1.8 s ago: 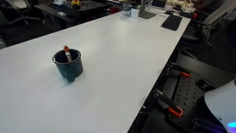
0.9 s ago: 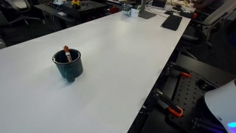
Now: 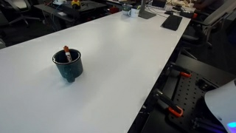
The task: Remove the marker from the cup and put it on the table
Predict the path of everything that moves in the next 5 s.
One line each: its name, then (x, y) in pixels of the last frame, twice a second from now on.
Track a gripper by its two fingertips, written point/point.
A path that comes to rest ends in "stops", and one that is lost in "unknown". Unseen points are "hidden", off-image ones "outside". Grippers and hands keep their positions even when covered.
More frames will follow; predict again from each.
gripper: outside outside outside outside outside outside outside outside outside outside (53, 11)/(71, 7)

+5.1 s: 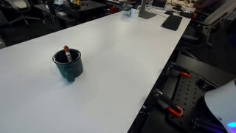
gripper: (54, 16)/(72, 11) (56, 18)/(74, 14) (59, 27)/(79, 20) (62, 33)/(82, 25) (65, 32)/(84, 25) (56, 36)/(77, 29) (57, 37)/(78, 30) (63, 42)/(82, 35) (64, 43)/(82, 36) (55, 47)/(76, 39) (55, 48)/(76, 40)

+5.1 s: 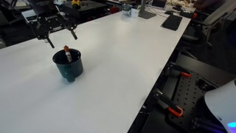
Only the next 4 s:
white marker with orange-brown cap: (69, 59) (69, 59) (69, 59) (71, 59) (74, 58) (71, 54) (59, 34) (61, 10) (79, 16)
dark green mug: (68, 65) (68, 65) (68, 65) (70, 64) (73, 64) stops
gripper: (55, 48)/(76, 40) (57, 50)/(76, 43) (60, 52)/(76, 45) (67, 51)/(72, 49) (68, 50)/(71, 49) (66, 48)/(69, 47) (48, 21)/(52, 21) outside (73, 5)/(76, 5)

